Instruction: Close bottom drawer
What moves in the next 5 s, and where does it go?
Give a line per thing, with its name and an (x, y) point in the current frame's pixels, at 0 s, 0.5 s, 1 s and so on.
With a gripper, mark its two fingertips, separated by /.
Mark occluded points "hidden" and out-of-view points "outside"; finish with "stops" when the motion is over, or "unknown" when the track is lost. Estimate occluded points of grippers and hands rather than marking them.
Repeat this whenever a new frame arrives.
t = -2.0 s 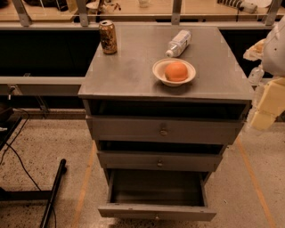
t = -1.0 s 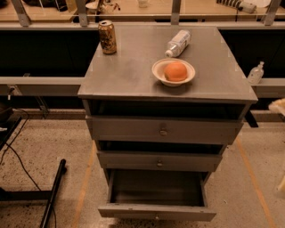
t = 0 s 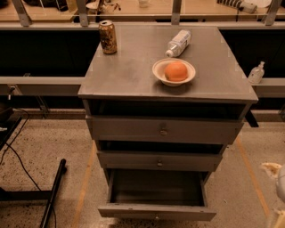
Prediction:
robot gripper with yellow fingers: (261, 166)/(268, 226) (243, 177)/(245, 226) (225, 187)/(221, 226) (222, 184)/(219, 226) (209, 176)/(208, 226) (200, 175)/(197, 221) (192, 179)/(189, 220) (191, 181)/(188, 218) (187, 191)/(185, 212) (183, 201)/(183, 207) (183, 204)/(183, 206)

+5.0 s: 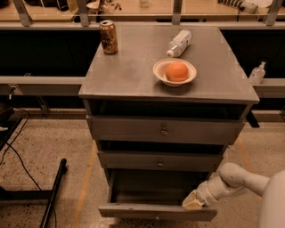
gray drawer with round knob: (157, 195) (157, 195) (157, 195) (157, 195) (157, 195) (157, 193) (157, 189) (157, 188) (157, 184) (157, 180) (157, 179)
robot gripper with yellow fingers: (183, 204)/(183, 206) (187, 213)/(187, 216) (187, 226)/(187, 226) (185, 225)/(186, 226) (182, 223)/(182, 226) (180, 218)/(180, 221) (178, 212)/(178, 215) (177, 211)/(178, 214) (175, 206)/(175, 209) (171, 197)/(171, 199) (170, 194)/(170, 197)

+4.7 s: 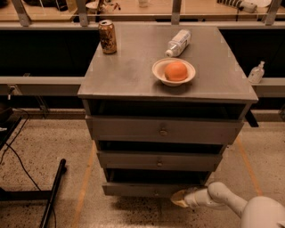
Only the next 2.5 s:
robot gripper with yellow fingers: (171, 198)/(171, 200) (169, 192)/(170, 195) (168, 188)/(169, 191) (169, 188)/(170, 191) (174, 192)/(175, 195) (177, 195)/(178, 197)

